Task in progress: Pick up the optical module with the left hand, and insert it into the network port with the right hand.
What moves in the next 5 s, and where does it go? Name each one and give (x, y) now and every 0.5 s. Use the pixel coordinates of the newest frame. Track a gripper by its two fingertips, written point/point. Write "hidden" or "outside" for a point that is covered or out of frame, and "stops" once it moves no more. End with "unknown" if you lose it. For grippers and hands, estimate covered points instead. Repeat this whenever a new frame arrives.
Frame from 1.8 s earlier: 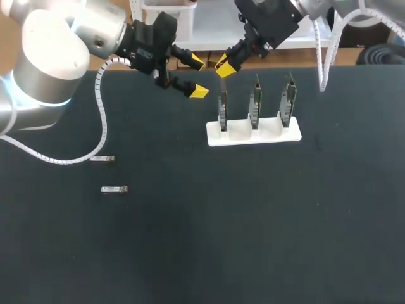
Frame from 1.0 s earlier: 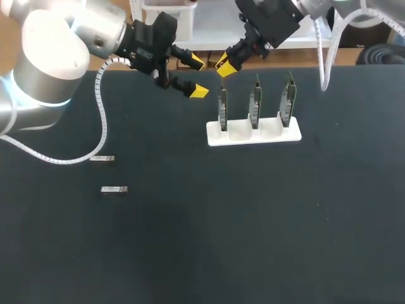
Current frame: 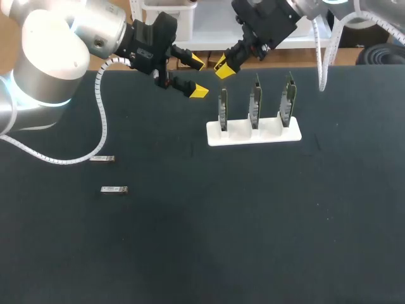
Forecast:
robot's right gripper: (219, 74)/(218, 71) (219, 75)/(219, 72) (221, 77)/(220, 74) (221, 80)/(221, 77) (221, 86)/(219, 76) (229, 84)/(225, 63) (238, 89)/(233, 68) (238, 84)/(236, 74) (234, 76)/(234, 76) (222, 77)/(222, 77) (221, 74)/(221, 74)

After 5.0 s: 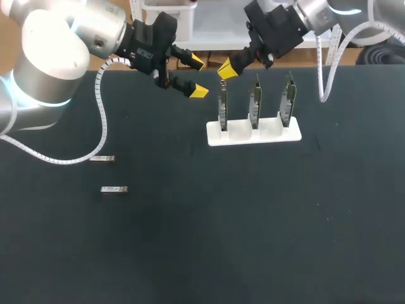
robot's right gripper: (221, 74)/(221, 74) (221, 77)/(221, 77) (220, 78)/(220, 78) (220, 79)/(219, 79) (219, 80)/(219, 80) (217, 73)/(217, 73) (243, 70)/(243, 70) (269, 80)/(269, 80) (282, 78)/(282, 78) (275, 72)/(275, 72) (271, 73)/(271, 73)

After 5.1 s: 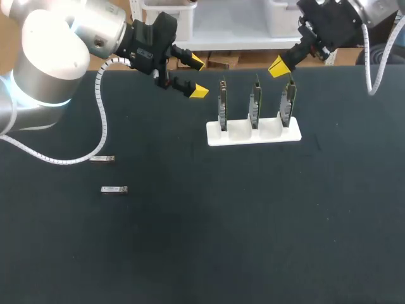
robot's left gripper: (202, 68)/(205, 92) (202, 68)/(205, 92) (203, 62)/(205, 87) (158, 43)/(160, 75) (120, 66)/(122, 98) (121, 65)/(123, 99) (93, 98)/(95, 132) (88, 118)/(85, 150) (85, 129)/(84, 161) (94, 135)/(90, 169) (95, 134)/(92, 167)
robot's right gripper: (271, 73)/(271, 73) (273, 79)/(270, 70) (275, 84)/(268, 67) stops

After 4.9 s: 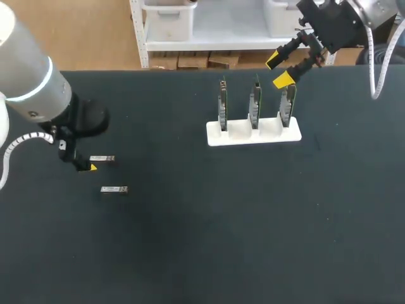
robot's left gripper: (96, 134)/(92, 167) (95, 138)/(92, 170) (99, 140)/(94, 172) (99, 140)/(94, 171) (98, 143)/(93, 173) (100, 144)/(95, 173) (99, 146)/(94, 175) stops

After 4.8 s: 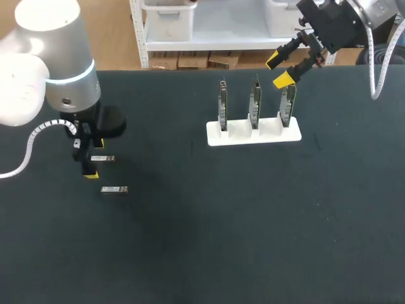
silver optical module: (102, 159) (102, 159) (103, 151) (106, 130) (117, 116) (135, 101) (148, 87) (183, 67) (192, 65) (219, 65) (239, 60)
robot's left gripper: (100, 148)/(94, 176) (99, 151)/(95, 171) (99, 157)/(98, 160) (102, 128)/(102, 131) (104, 123)/(104, 126) (134, 98)/(134, 101) (134, 95)/(133, 98) (184, 67)/(183, 71) (182, 65)/(182, 69) (216, 67)/(217, 71) (234, 64)/(235, 67)

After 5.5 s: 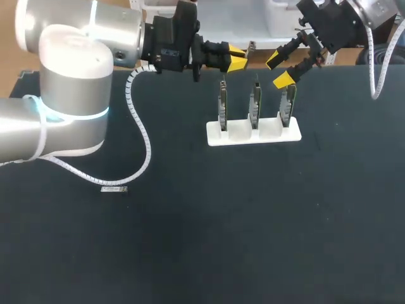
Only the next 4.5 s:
silver optical module: (249, 54) (259, 54) (266, 55) (264, 56) (264, 59) (264, 64) (262, 67) stops
robot's left gripper: (243, 58)/(244, 61) (254, 58)/(255, 61) (260, 59)/(261, 62) (261, 61)/(262, 64) (259, 64)/(260, 67) (258, 68)/(259, 71) (258, 73)/(259, 76) stops

